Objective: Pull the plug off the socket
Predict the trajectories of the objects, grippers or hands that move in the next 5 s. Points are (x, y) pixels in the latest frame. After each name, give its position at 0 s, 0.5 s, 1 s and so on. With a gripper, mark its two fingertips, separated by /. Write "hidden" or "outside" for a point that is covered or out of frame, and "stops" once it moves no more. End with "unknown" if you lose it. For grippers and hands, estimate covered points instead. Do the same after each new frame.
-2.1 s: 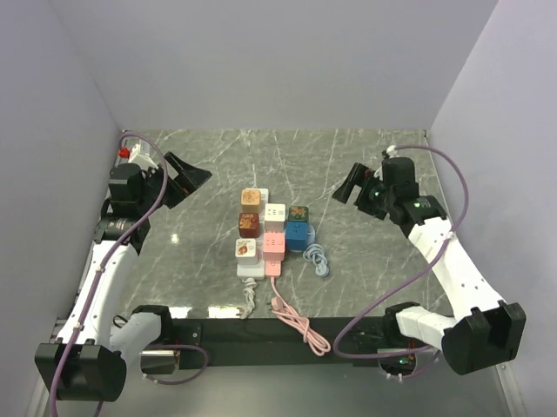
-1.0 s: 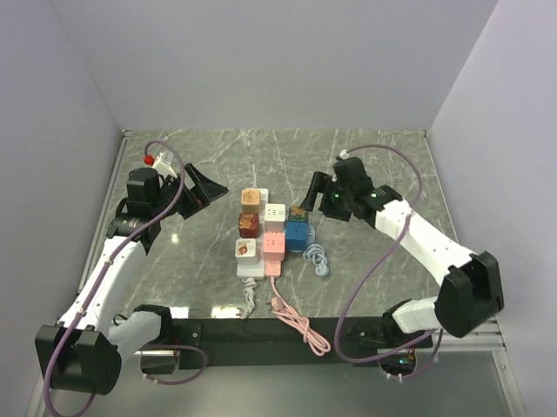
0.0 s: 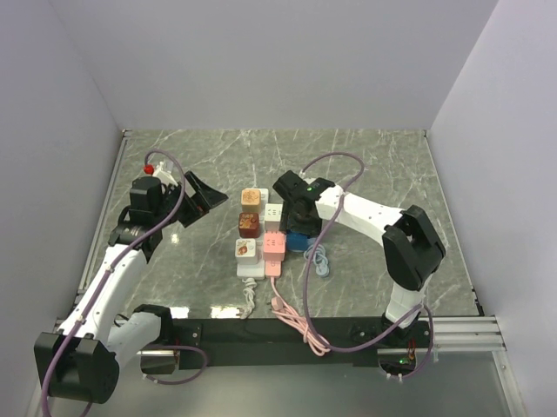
blue cube plug: (298, 236) (327, 229) (326, 213) (324, 210) (328, 205) (338, 198) (360, 200) (395, 217) (403, 223) (395, 230) (385, 240)
dark green cube plug: hidden (330, 210) (324, 192) (323, 188) (328, 184) (324, 183) (314, 183) (317, 181) (318, 191) (319, 196) (321, 198)
round light blue socket with cord: (305, 244) (325, 235) (319, 217) (314, 214) (317, 210) (313, 207) (302, 208) (305, 206) (306, 214) (307, 219) (309, 221)
robot's left gripper: (208, 209)/(226, 196) (224, 207)/(243, 195) (284, 207)/(307, 199) (295, 205)/(315, 199) (306, 197)/(313, 196) (306, 195)/(313, 193) (280, 196)/(288, 193) (294, 189)/(301, 187) (295, 200)/(302, 198) (295, 202)/(301, 200) (297, 206)/(303, 204)
robot's right gripper: (289, 232)/(308, 236) (315, 224)/(334, 230) (310, 210)/(324, 216) (317, 197)/(329, 205) (318, 197)/(330, 206) (323, 195)/(334, 205) (343, 187)/(355, 199) (396, 212)/(409, 227) (398, 215)/(411, 230) (395, 197)/(416, 217) (332, 183)/(352, 199)

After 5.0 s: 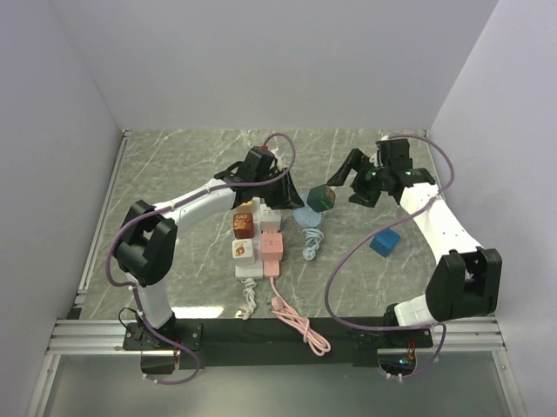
dark green cube plug: (321, 198) (323, 199) (323, 197) (331, 195) (353, 189) (376, 186) (389, 199) (389, 207) (392, 205) (393, 200) (394, 199)
round light blue socket with cord: (309, 222) (311, 221) (312, 219) (317, 217) (323, 214) (313, 214) (286, 193) (216, 159) (150, 182) (148, 198) (147, 204)
robot's left gripper: (297, 206)/(304, 204) (300, 206)/(306, 204) (298, 205)/(312, 201) (303, 205)/(310, 204) (318, 198)/(325, 197) (296, 203)/(304, 201) (297, 195)/(304, 193) (190, 142)/(195, 136) (127, 178)/(129, 170) (130, 202)/(136, 182) (126, 209)/(135, 182)
robot's right gripper: (329, 183)/(349, 198) (311, 196)/(325, 208) (309, 195)/(322, 205) (311, 193)/(323, 204) (336, 189)/(345, 202) (371, 174)/(385, 188) (379, 200)/(393, 212) (377, 208)/(392, 220) (375, 206)/(392, 221) (360, 191)/(382, 207) (339, 180)/(362, 194)

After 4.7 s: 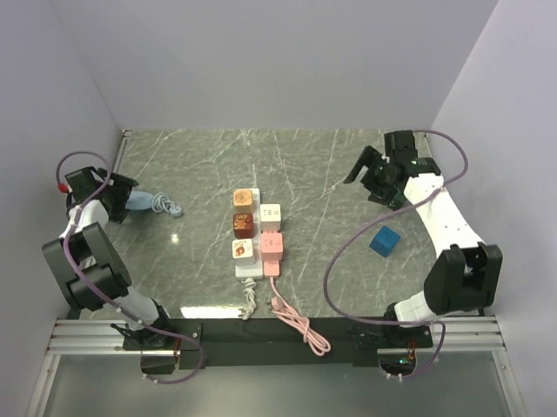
pink power strip: (272, 248) (272, 248) (272, 248) (272, 248) (272, 248) (272, 248) (272, 248) (276, 247) (287, 234) (285, 225) (283, 220)
pink cube plug: (272, 246) (272, 246) (272, 246) (272, 246) (272, 246) (272, 246) (272, 246) (279, 245) (296, 230) (298, 221) (296, 217)
plain white cube plug: (271, 217) (271, 217) (271, 217) (271, 217) (271, 217) hidden hidden (280, 215) (289, 198) (289, 188) (291, 184)
robot's left gripper: (128, 208)/(136, 183) (130, 213)/(140, 186) (138, 220)/(152, 194) (179, 209)/(197, 191) (185, 207)/(204, 190) (187, 208)/(205, 190) (195, 207)/(213, 190) (201, 208)/(219, 191) (233, 215)/(253, 202) (266, 210)/(288, 202) (276, 207)/(287, 202)
robot's right gripper: (346, 182)/(368, 197) (335, 184)/(359, 196) (313, 188)/(335, 196) (273, 217)/(299, 217) (264, 236)/(291, 237) (259, 241)/(283, 241) (261, 245)/(282, 245) (263, 250)/(283, 249) (292, 224)/(308, 229) (284, 219)/(297, 224) (282, 213)/(293, 219)

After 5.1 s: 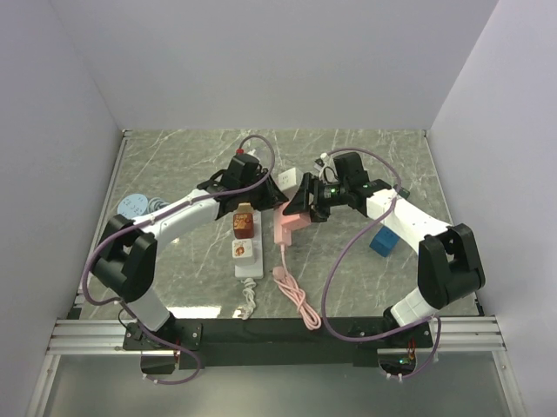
pink power strip: (283, 219) (309, 211) (318, 209) (290, 227) (286, 229) (285, 230) (286, 230) (286, 230) (290, 230) (304, 227) (306, 226)
pink cube plug: (296, 215) (324, 207) (332, 203) (366, 186) (382, 201) (378, 216) stops
plain white cube plug: (292, 182) (314, 172) (319, 171) (302, 195) (301, 197) (301, 196) (301, 197) (302, 198) (306, 198) (324, 195) (329, 196)
robot's left gripper: (283, 204)/(288, 202) (302, 195)/(309, 192) (309, 195)/(317, 192) (282, 217)/(289, 215) (287, 212)/(294, 211) (286, 215)/(293, 213) (288, 215)/(295, 213) (287, 216)/(293, 214) (292, 215)/(299, 213) (307, 210)/(313, 208) (307, 215)/(314, 213)
robot's right gripper: (283, 212)/(294, 219) (316, 200)/(325, 209) (322, 198)/(335, 206) (355, 183)/(373, 190) (376, 201)/(393, 210) (374, 195)/(397, 210) (307, 190)/(326, 203) (292, 193)/(311, 205) (291, 199)/(306, 208) (313, 193)/(325, 205) (314, 199)/(327, 210)

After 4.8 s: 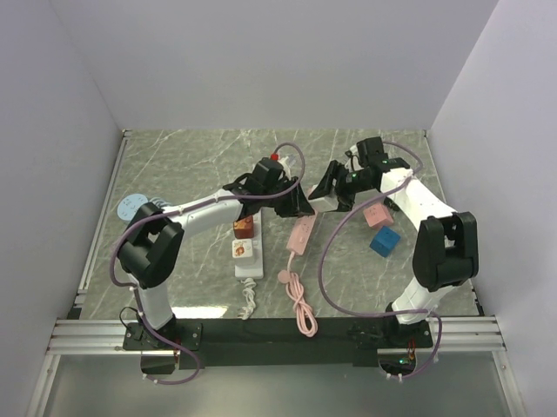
dark green cube plug: (397, 197) (397, 197) hidden (397, 197) (404, 191) (405, 190) (408, 188) stops
pink power strip: (304, 228) (312, 221) (304, 227) (299, 221) (277, 189) (186, 186) (147, 200) (144, 213) (138, 229) (131, 243) (131, 243)
plain white cube plug: (324, 198) (338, 193) (336, 200) (371, 190) (383, 191) (384, 192) (379, 195) (364, 202) (354, 206) stops
robot's left gripper: (306, 213)/(313, 212) (316, 206)/(322, 205) (304, 215)/(311, 213) (293, 218)/(300, 216) (266, 157)/(273, 154) (132, 145)/(138, 138) (137, 193)/(143, 187) (133, 209)/(150, 195) (129, 198)/(151, 177) (141, 207)/(161, 185) (154, 211)/(173, 190)
robot's right gripper: (311, 198)/(324, 209) (325, 190)/(336, 203) (328, 190)/(341, 203) (364, 176)/(378, 189) (372, 193)/(385, 205) (373, 195)/(386, 206) (368, 195)/(383, 206) (357, 178)/(380, 192) (267, 209)/(295, 210) (235, 240)/(264, 236) (232, 255)/(255, 251)

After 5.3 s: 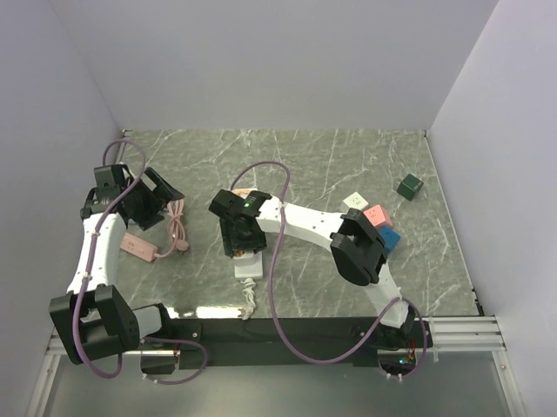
white power strip: (249, 236) (258, 238) (265, 217) (263, 216) (266, 217) (265, 218) stops
white cube plug with picture: (243, 252) (263, 249) (275, 226) (275, 226) (289, 219) (343, 192) (372, 192) (370, 195) (364, 195) hidden hidden
dark red cube plug: hidden (255, 225) (269, 202) (269, 202) (274, 204) stops
orange cube plug: (243, 201) (249, 201) (265, 181) (265, 181) (271, 181) (270, 182) stops
robot's left gripper: (163, 216)/(182, 195) (197, 218)/(215, 202) (235, 225)/(253, 212) (257, 223)/(264, 219) (260, 224)/(267, 220) (259, 224)/(265, 220) stops
robot's right gripper: (233, 256)/(254, 253) (252, 250)/(271, 249) (261, 225)/(275, 230) (264, 225)/(278, 230) (278, 221)/(291, 227) (334, 185)/(348, 195) (366, 188)/(380, 199) (365, 174)/(387, 190) (283, 191)/(304, 200) (261, 202)/(282, 209) (258, 210)/(272, 215)

